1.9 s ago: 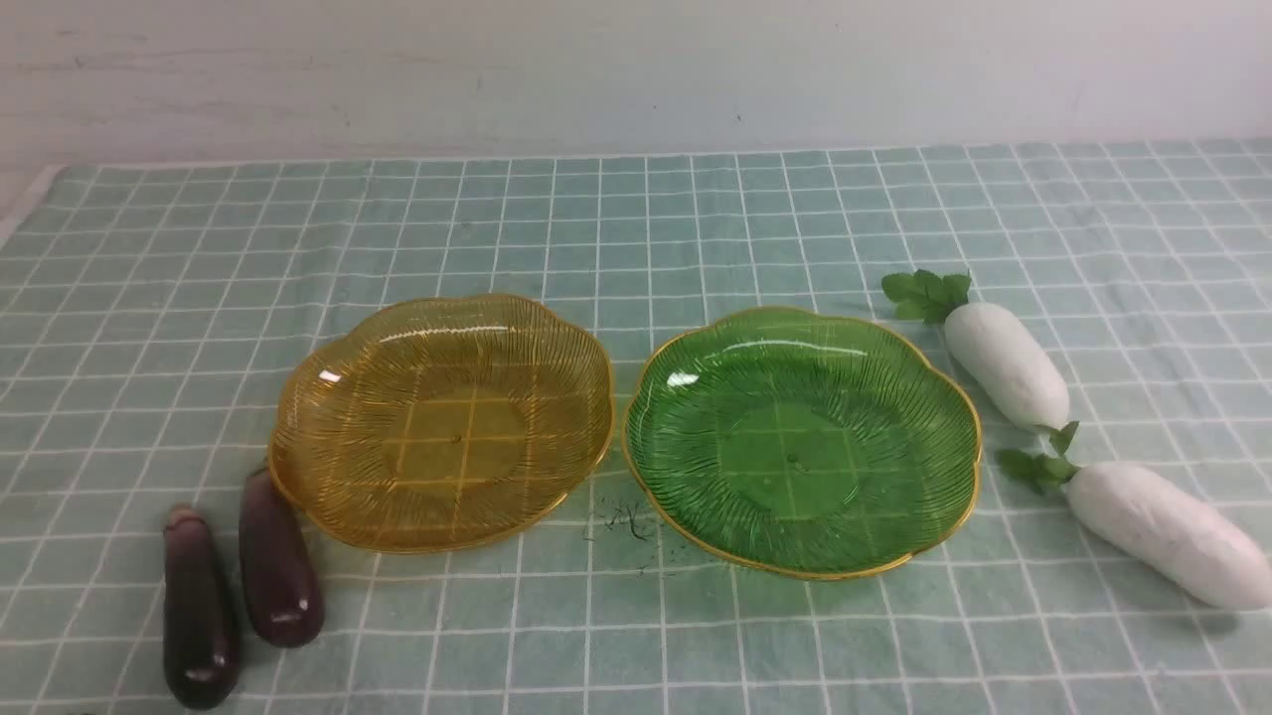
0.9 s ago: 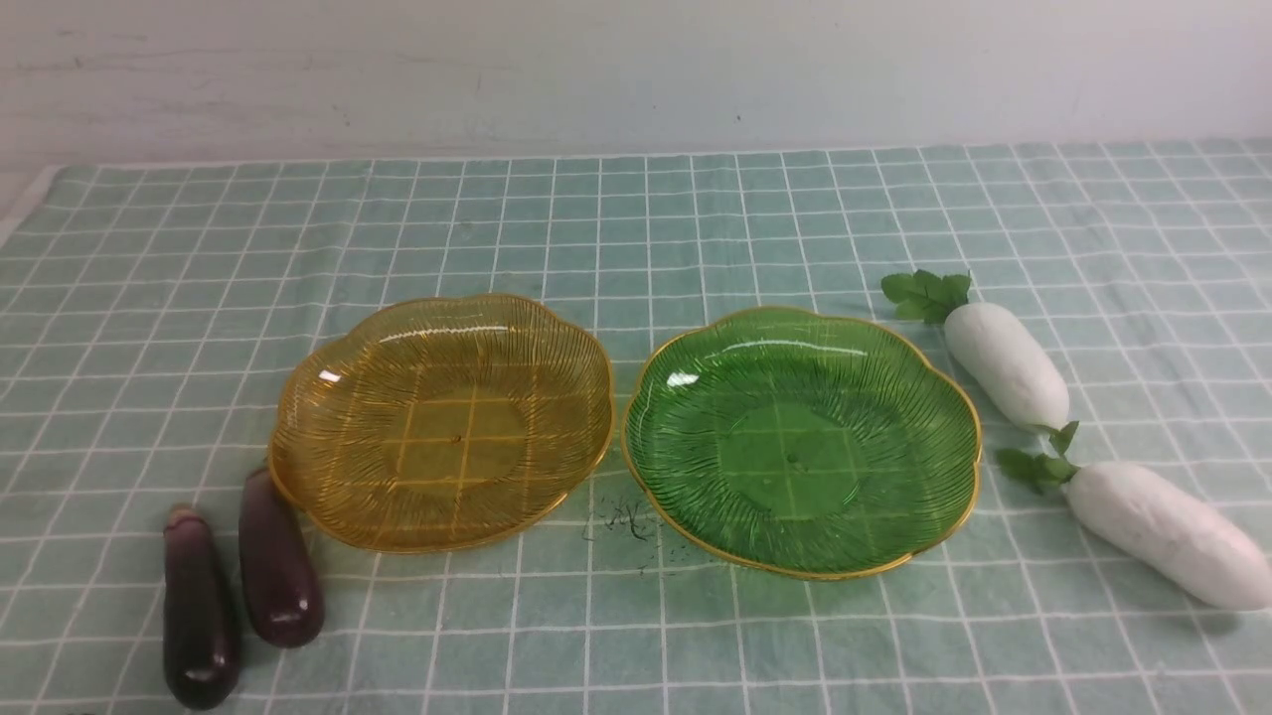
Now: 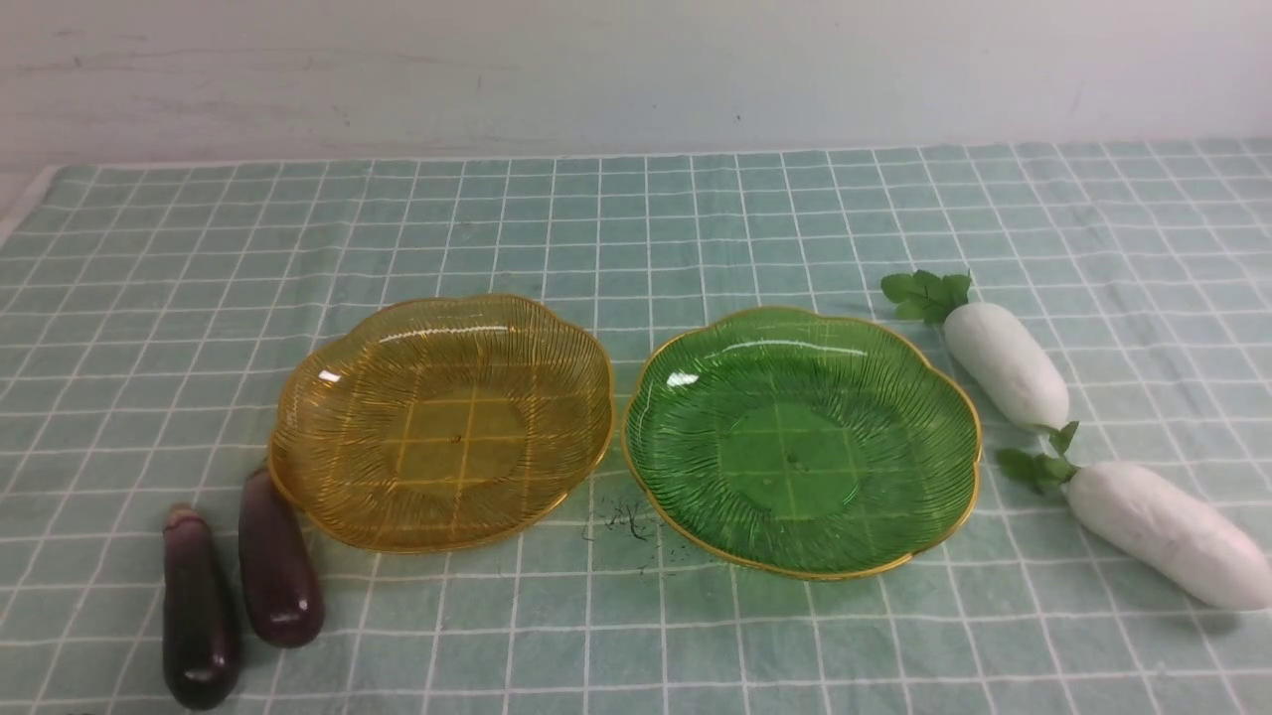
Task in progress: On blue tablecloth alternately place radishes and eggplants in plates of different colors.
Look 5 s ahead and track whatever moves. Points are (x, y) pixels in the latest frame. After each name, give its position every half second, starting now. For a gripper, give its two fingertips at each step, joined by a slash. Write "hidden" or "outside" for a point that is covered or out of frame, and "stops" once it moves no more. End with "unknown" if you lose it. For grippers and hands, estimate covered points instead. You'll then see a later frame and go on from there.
white radish with green leaves: (1161, 530) (1161, 530) (1161, 530) (1161, 530) (1161, 530) (1161, 530) (1135, 432) (1045, 393) (861, 441) stops
white radish with green leaves: (996, 357) (996, 357) (996, 357) (996, 357) (996, 357) (996, 357) (996, 357) (996, 357) (996, 357) (996, 357) (1028, 326)
robot's left gripper: outside outside (133, 631)/(133, 631) (397, 713)/(397, 713) (416, 669)/(417, 668) (415, 665)/(416, 665) (415, 665)/(416, 665) (414, 664)/(416, 664) (414, 664)/(416, 664) (413, 665)/(415, 665) (398, 663)/(400, 663)
robot's right gripper: outside outside outside outside (1254, 441)/outside (1126, 496)/(1234, 462) (1143, 548)/(1211, 520) (923, 341)/(990, 340) (848, 393)/(935, 380) (969, 337)/(1059, 321) (1004, 366)/(1067, 352)

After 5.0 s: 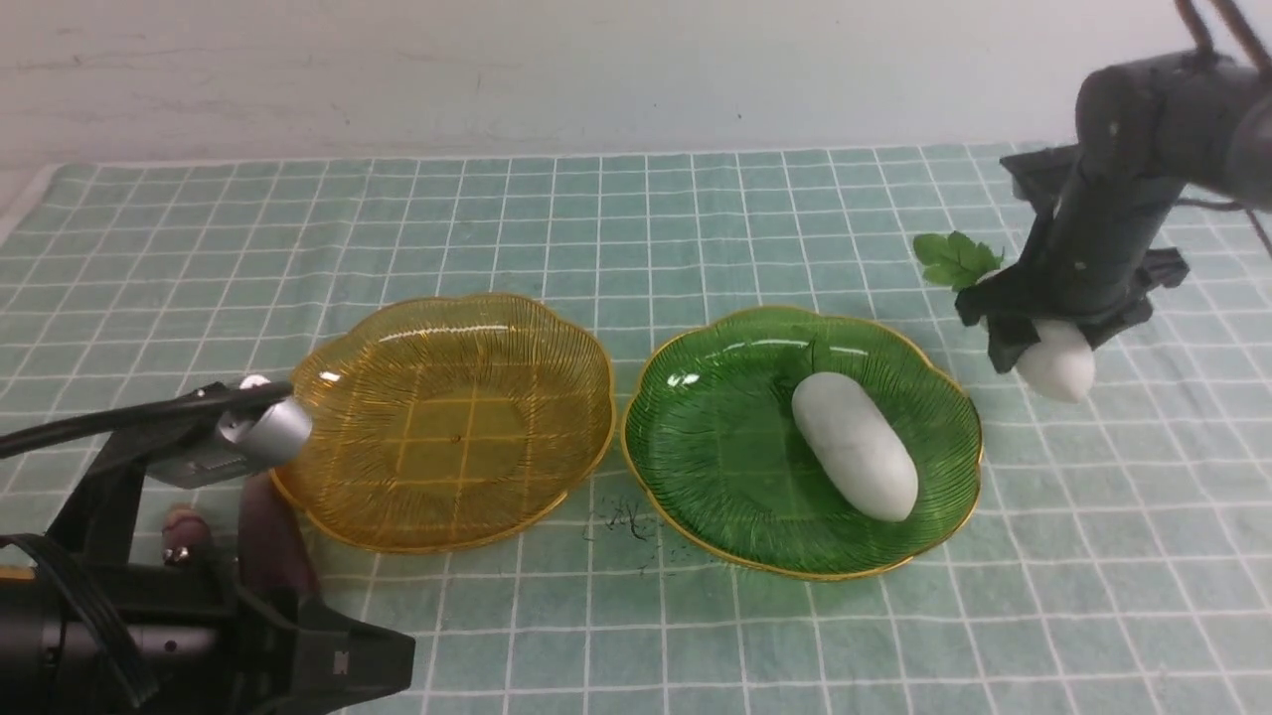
white radish with green leaves: (1028, 326) (867, 395) (789, 456) (775, 489) stops
dark purple eggplant: (199, 610) (199, 610) (199, 610) (199, 610) (194, 607) (161, 588) (143, 537) (321, 479) (499, 421) (512, 432) (512, 437)
robot's left gripper: (398, 663)/(400, 663) (385, 646)/(389, 646) (298, 652)/(341, 649) (53, 630)/(134, 601) (124, 648)/(196, 616) (158, 692)/(224, 662) (54, 609)/(126, 588) (376, 451)/(427, 441) (433, 433)/(509, 418) (283, 420)/(288, 420) (222, 625)/(258, 620)
robot's right gripper: (1004, 366)/(1067, 352) (811, 432)/(870, 417) (777, 460)/(870, 429) (956, 496)/(1048, 459) (1064, 637)/(1152, 592) (1065, 637)/(1153, 592) (1065, 637)/(1153, 592) (1055, 621)/(1143, 576) (1065, 636)/(1149, 586) (1066, 638)/(1149, 587) (1053, 637)/(1137, 588)

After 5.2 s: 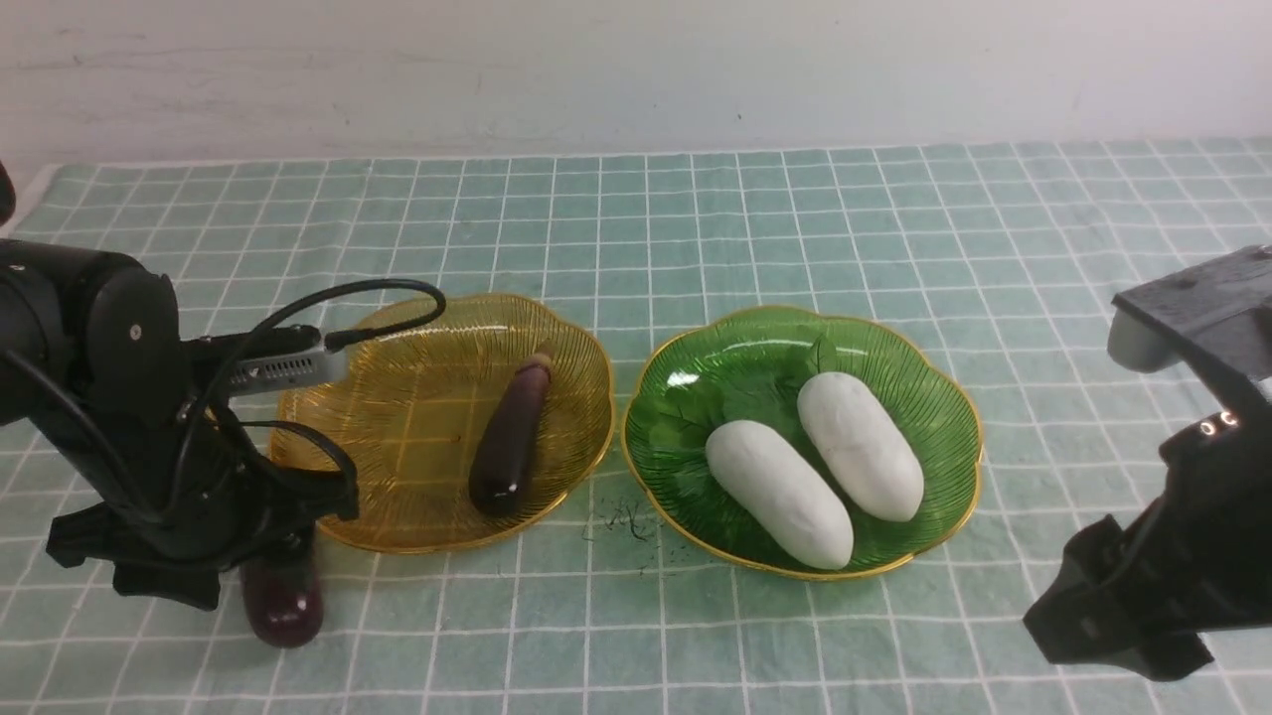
purple eggplant: (276, 558) (219, 544) (161, 530) (103, 516) (308, 387) (417, 433) stops
robot's left gripper: (225, 594)/(296, 582) (233, 597)/(330, 580) (226, 652)/(287, 647) (56, 606)/(132, 607) (271, 496)/(332, 493) (306, 482)/(391, 478) (305, 483)/(391, 479) (302, 490)/(388, 487) (290, 487)/(377, 487) (290, 487)/(376, 487) (293, 510)/(309, 511)
robot's right gripper: (1050, 633)/(1133, 585) (1044, 635)/(1127, 588) (1041, 632)/(1124, 585) (1040, 630)/(1121, 581) (1029, 617)/(1109, 569) (1060, 637)/(1115, 600) (1214, 660)/(1228, 649) (1192, 499)/(1208, 491) (1193, 497)/(1208, 490) (1236, 500)/(1252, 492) outside

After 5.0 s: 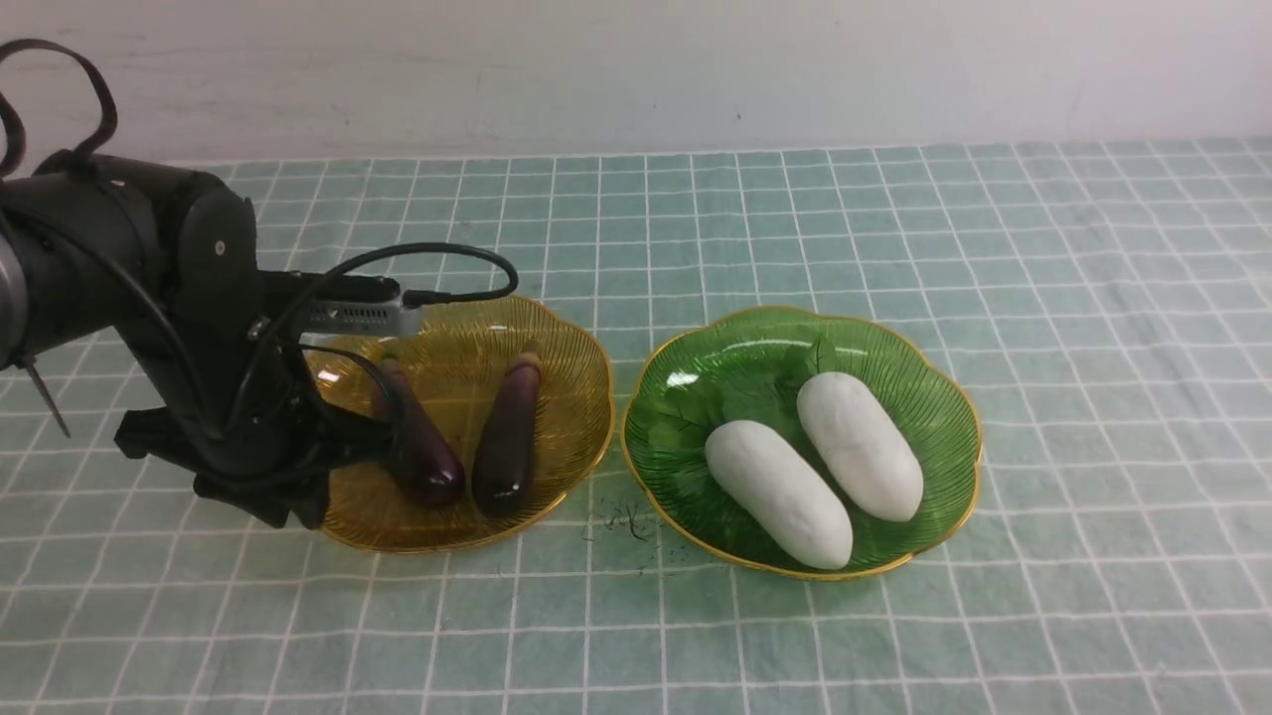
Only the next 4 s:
robot's left gripper: (291, 513)/(318, 514) (185, 477)/(185, 477) outside (4, 507)/(4, 507) (70, 601)/(70, 601) outside outside stops

